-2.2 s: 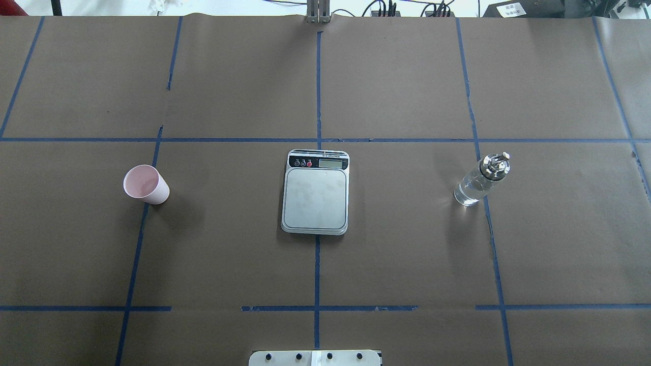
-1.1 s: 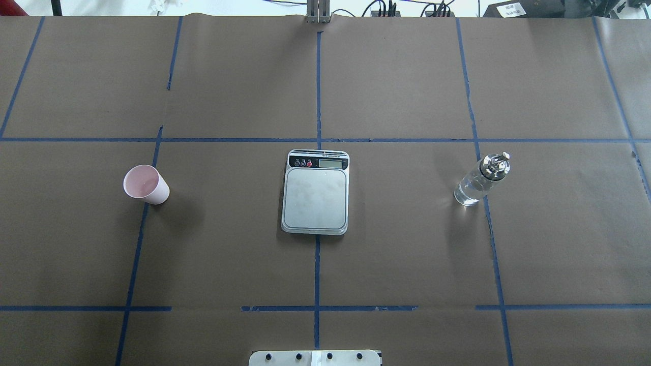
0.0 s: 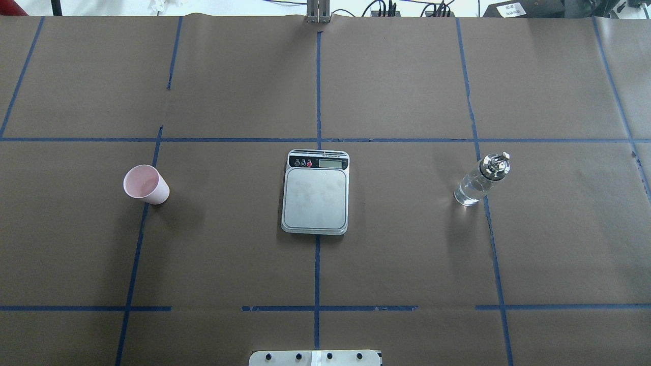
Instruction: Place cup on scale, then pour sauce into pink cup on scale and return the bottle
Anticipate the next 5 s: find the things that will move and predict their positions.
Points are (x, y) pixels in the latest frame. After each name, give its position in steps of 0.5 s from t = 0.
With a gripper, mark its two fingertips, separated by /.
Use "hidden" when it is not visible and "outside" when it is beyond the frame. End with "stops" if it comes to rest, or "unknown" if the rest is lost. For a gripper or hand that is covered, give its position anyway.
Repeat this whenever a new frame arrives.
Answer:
pink cup: (146, 185) (146, 185) (146, 185) (146, 185) (146, 185) (150, 183) (156, 181) (198, 174) (273, 171) (311, 169) (313, 173)
left gripper: outside outside (29, 124)/(20, 124) (99, 158)/(91, 158) (126, 176)/(118, 176) (135, 179)/(129, 180) (139, 177)/(134, 178) (187, 168)/(182, 169) (272, 161)/(263, 163) (315, 156)/(305, 159) (319, 159)/(309, 162)

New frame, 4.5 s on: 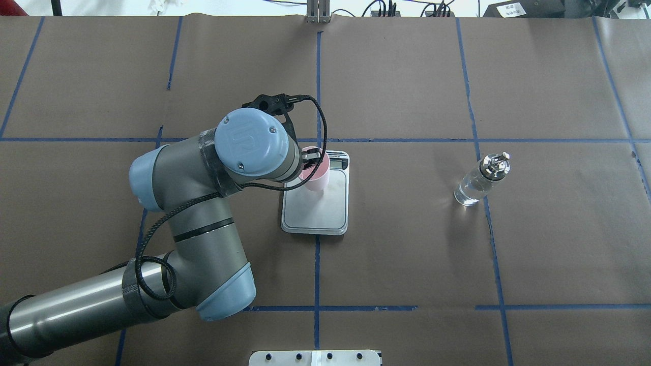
left gripper: (318, 156)/(308, 159) (319, 159)/(309, 162) (315, 162)/(304, 165) (220, 148)/(212, 147) (79, 109)/(72, 106) outside outside outside outside outside outside
right gripper: outside outside outside outside outside (514, 161)/(529, 154) (468, 205)/(496, 204) (460, 212)/(504, 210) (462, 209)/(505, 206) (463, 205)/(505, 201) (466, 196)/(505, 192)

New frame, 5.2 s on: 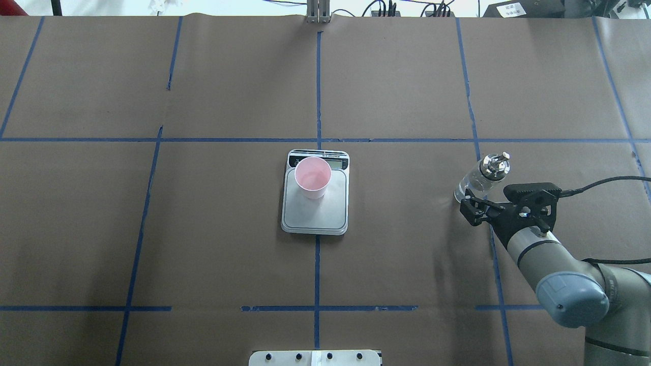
clear bottle with metal spout: (481, 180) (481, 180) (481, 180) (481, 180) (481, 178) (480, 176) (468, 168) (451, 159) (440, 157) (421, 151) (407, 148)
right gripper: (467, 191)/(506, 187) (466, 185)/(504, 182) (466, 180)/(503, 176) (463, 176)/(500, 173) (463, 173)/(497, 171) (463, 169)/(494, 169) (453, 160)/(483, 160) (436, 151)/(466, 150) (425, 150)/(456, 147) (410, 146)/(441, 137) (398, 142)/(420, 131)

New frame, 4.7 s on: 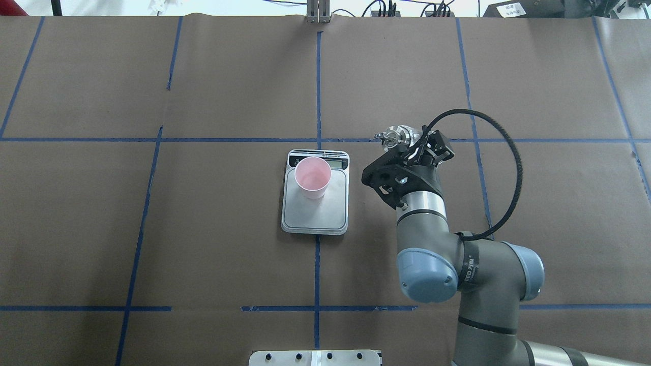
clear bottle with metal spout: (413, 147) (403, 148) (395, 148) (389, 145) (387, 142) (387, 136) stops
right gripper: (403, 144)/(434, 132) (396, 140)/(412, 131) (390, 136)/(395, 129) (384, 134)/(388, 127) (380, 131)/(383, 123) (375, 127)/(380, 119) (375, 126)/(380, 118) stops

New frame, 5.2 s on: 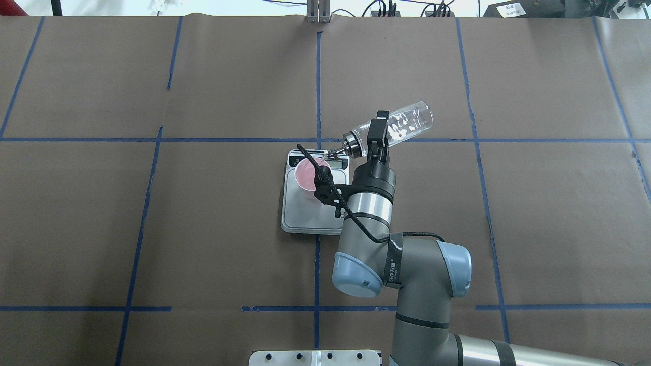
clear bottle with metal spout: (389, 129) (382, 132) (387, 133) (397, 142) (443, 158) (468, 165) (472, 168) (475, 170) (479, 172) stops
right gripper: (378, 119)/(384, 112) (380, 119)/(387, 112) (380, 125)/(403, 118) (383, 137)/(415, 134) (426, 152)/(458, 151) (452, 159)/(483, 158) (456, 162)/(487, 161) (459, 164)/(491, 163) (461, 164)/(496, 163) (462, 166)/(500, 165) (462, 174)/(502, 172)

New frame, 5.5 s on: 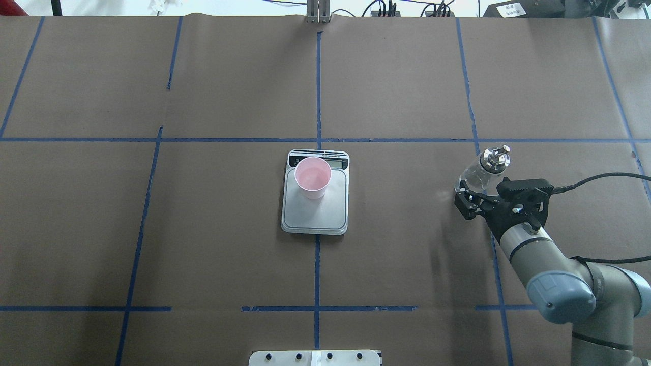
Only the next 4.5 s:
right gripper: (463, 182)/(505, 179) (497, 182)/(539, 176) (530, 183)/(573, 172) (598, 159)/(618, 164) outside outside outside outside outside outside

